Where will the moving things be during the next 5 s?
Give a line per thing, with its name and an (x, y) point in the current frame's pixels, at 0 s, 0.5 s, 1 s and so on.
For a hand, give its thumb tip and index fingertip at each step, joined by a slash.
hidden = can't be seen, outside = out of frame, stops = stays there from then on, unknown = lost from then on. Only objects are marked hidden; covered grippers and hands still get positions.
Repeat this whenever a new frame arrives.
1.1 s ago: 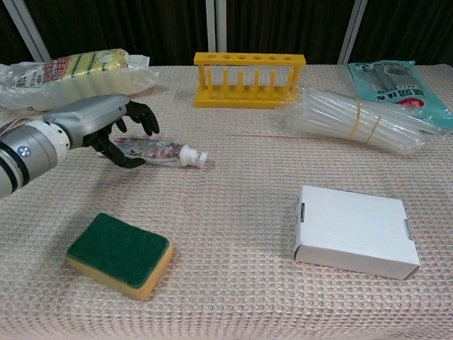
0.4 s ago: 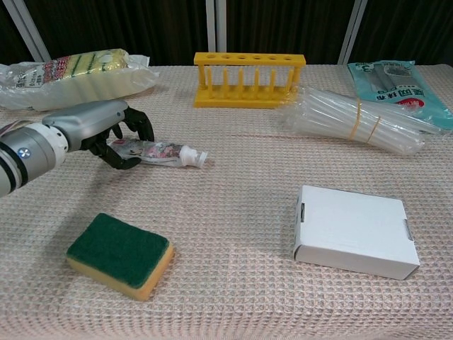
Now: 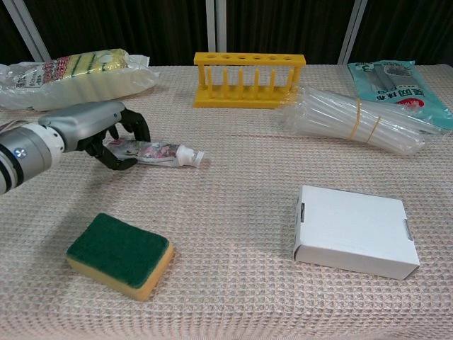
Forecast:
floral toothpaste tube with white flip cap: (152, 152) (152, 150) (147, 142) (173, 110) (215, 67) (239, 55) (247, 49) (244, 52) (239, 55) (230, 59) (210, 51)
left robot hand: (136, 161)/(149, 142) (139, 158)/(148, 139) (142, 149)/(146, 132) (164, 122)/(166, 102) (201, 83)/(202, 59) (227, 69)/(227, 46) (234, 63)/(233, 39) (232, 65)/(231, 41) (229, 67)/(227, 43) (232, 70)/(226, 45) (212, 58)/(205, 33)
right robot hand: outside outside outside outside outside outside outside (289, 2)/(277, 7) (273, 1)/(256, 6) (261, 1)/(246, 9) outside

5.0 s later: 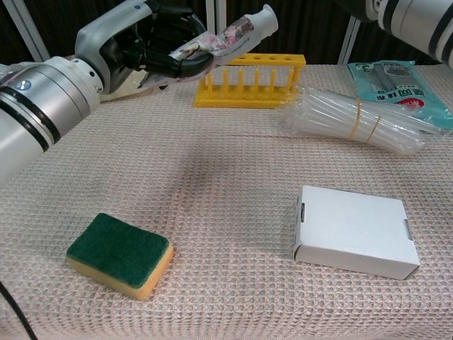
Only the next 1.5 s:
floral toothpaste tube with white flip cap: (210, 51) (176, 112) (172, 166) (171, 166)
left robot hand: (212, 58)/(205, 33) (172, 101)/(172, 58) (119, 117)/(122, 46) (58, 103)/(57, 39)

